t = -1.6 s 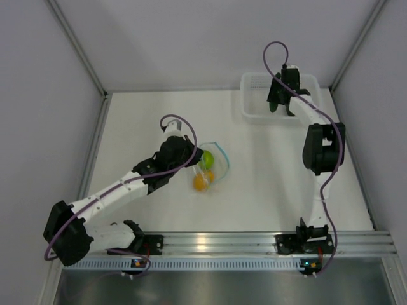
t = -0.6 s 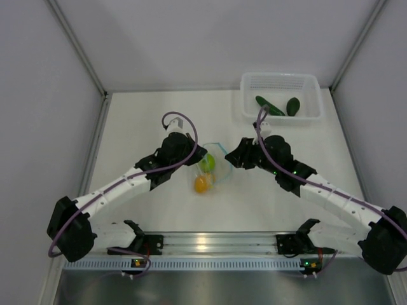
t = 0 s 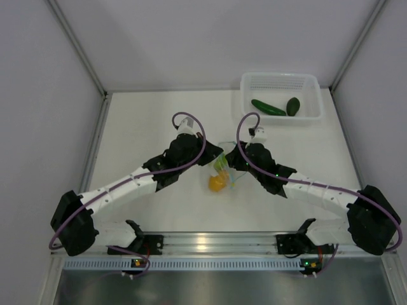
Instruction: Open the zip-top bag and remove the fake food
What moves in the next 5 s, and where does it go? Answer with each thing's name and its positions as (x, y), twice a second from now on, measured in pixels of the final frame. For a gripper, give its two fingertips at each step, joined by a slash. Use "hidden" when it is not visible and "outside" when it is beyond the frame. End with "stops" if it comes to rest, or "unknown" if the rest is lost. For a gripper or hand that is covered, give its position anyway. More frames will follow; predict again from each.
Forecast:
clear zip-top bag with blue seal: (225, 168) (227, 172) (228, 175) (227, 175) (226, 175) (225, 174) (224, 173) (223, 173) (220, 173) (217, 173) (215, 175)
bright green apple: (221, 162) (224, 166) (227, 170) (226, 170) (225, 170) (225, 171) (229, 170) (234, 160) (253, 133) (280, 107) (288, 108)
orange fake fruit: (219, 182) (221, 185) (222, 187) (220, 187) (219, 187) (218, 188) (218, 187) (217, 187) (215, 187) (212, 187) (210, 188)
robot's left gripper: (222, 150)/(222, 150) (226, 159)/(226, 159) (226, 159)/(226, 159) (225, 159)/(225, 159) (225, 159)/(225, 159) (224, 159)/(224, 159) (220, 159)/(220, 159) (219, 160)/(219, 160) (217, 161)/(217, 161) (213, 159)/(213, 159) (214, 163)/(214, 163)
robot's right gripper: (227, 156)/(233, 156) (227, 161)/(232, 160) (221, 160)/(225, 160) (220, 159)/(222, 159) (219, 160)/(220, 160) (220, 161)/(221, 161) (226, 162)/(226, 162) (233, 161)/(233, 160) (257, 121)/(257, 121) (288, 94)/(288, 94) (282, 94)/(293, 96)

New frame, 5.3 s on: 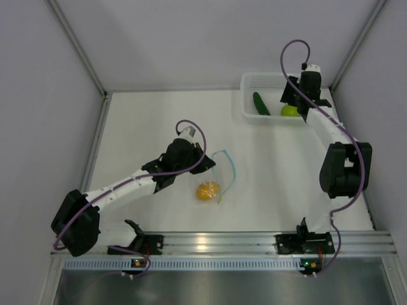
clear zip-top bag with blue seal: (214, 177) (212, 172) (217, 171) (218, 178) (213, 182) (214, 169) (225, 178) (221, 181) (222, 181) (228, 179) (234, 178)
orange fake fruit: (208, 191) (208, 186) (216, 182) (213, 189) (203, 190) (208, 172) (220, 181) (214, 184) (216, 183) (225, 183) (232, 186)
robot's left gripper: (214, 163)/(214, 163) (211, 158)/(211, 158) (221, 157)/(221, 157) (220, 159)/(220, 159) (219, 165)/(219, 165) (231, 149)/(231, 149) (233, 164)/(233, 164) (226, 167)/(226, 167) (232, 170)/(232, 170) (242, 163)/(242, 163) (234, 164)/(234, 164)
robot's right gripper: (283, 97)/(294, 99) (234, 147)/(239, 147) (221, 161)/(225, 161) (223, 171)/(228, 170) (214, 186)/(219, 184) (228, 172)/(237, 170) (243, 175)/(250, 173) (233, 165)/(238, 163) (224, 180)/(228, 177) (230, 176)/(235, 173) (232, 173)/(236, 173)

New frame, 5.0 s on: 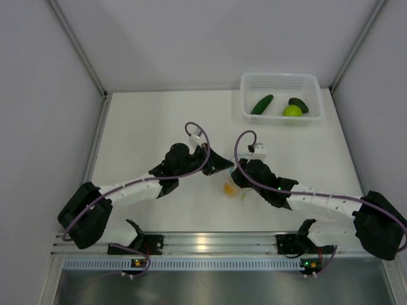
clear zip-top bag with blue seal: (235, 178) (232, 182) (239, 186) (246, 188) (244, 193) (252, 196) (251, 193) (236, 183) (235, 184) (233, 177) (231, 175)
orange fake fruit: (233, 186) (235, 193) (243, 195) (249, 193) (246, 196) (257, 200) (256, 196) (234, 188) (233, 183) (231, 175) (230, 172)
robot's left gripper: (233, 164)/(233, 164) (222, 168)/(222, 168) (219, 176)/(219, 176) (232, 175)/(232, 175) (229, 177)/(229, 177) (232, 184)/(232, 184) (232, 175)/(232, 175) (218, 166)/(218, 166) (218, 176)/(218, 176) stops
robot's right gripper: (232, 173)/(236, 173) (226, 177)/(235, 177) (228, 179)/(239, 178) (238, 178)/(245, 176) (236, 186)/(244, 182) (241, 192)/(252, 187) (237, 179)/(244, 176) (236, 184)/(242, 180) (229, 190)/(238, 186) (224, 178)/(235, 174) (222, 172)/(233, 169)

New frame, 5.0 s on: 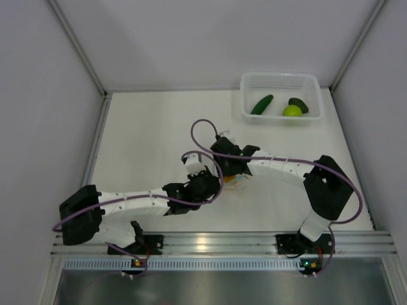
clear zip-top bag with blue seal: (231, 175) (232, 177) (232, 176) (232, 174) (225, 170) (222, 168) (217, 167) (217, 171) (216, 175) (217, 175) (219, 178)
orange fake fruit: (230, 172) (230, 173) (230, 173) (231, 173) (225, 170) hidden hidden hidden hidden hidden (219, 172)
robot's left gripper: (217, 178)/(217, 178) (216, 179)/(216, 179) (216, 179)/(216, 179) (217, 177)/(217, 177) (213, 174)/(213, 174) (208, 169)/(208, 169) (202, 168)/(202, 168) (192, 163)/(192, 163) (201, 161)/(201, 161) (209, 161)/(209, 161) (205, 164)/(205, 164)
robot's right gripper: (222, 172)/(233, 169) (222, 177)/(236, 173) (226, 183)/(239, 179) (224, 177)/(237, 174) (215, 172)/(227, 166) (215, 165)/(228, 161) (211, 172)/(223, 165) (201, 179)/(212, 170) (202, 178)/(212, 167) (206, 173)/(216, 163) (211, 175)/(221, 164)

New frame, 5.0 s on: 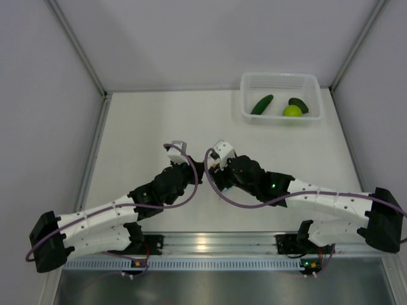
clear zip-top bag with blue seal: (219, 178) (217, 177) (215, 176) (202, 171) (184, 161) (171, 149) (180, 144) (185, 144) stops
orange fake fruit: (218, 172) (229, 151) (239, 128) (263, 103) (278, 94) (281, 106) stops
robot's left gripper: (205, 163)/(205, 163) (211, 170)/(211, 170) (204, 171)/(204, 171) (188, 164)/(188, 164) (172, 156)/(172, 156) (158, 141)/(158, 141) (170, 132)/(170, 132) (179, 124)/(194, 124) (147, 129)/(172, 122) (114, 150)/(140, 143) (107, 162)/(134, 158)
robot's right gripper: (211, 175)/(221, 164) (209, 169)/(220, 159) (216, 139)/(229, 133) (268, 82)/(281, 83) (270, 89)/(285, 90) (273, 93)/(295, 97) (269, 136)/(289, 140) (283, 141)/(305, 143) (288, 140)/(313, 142) (303, 143)/(331, 145) (308, 154)/(338, 156)

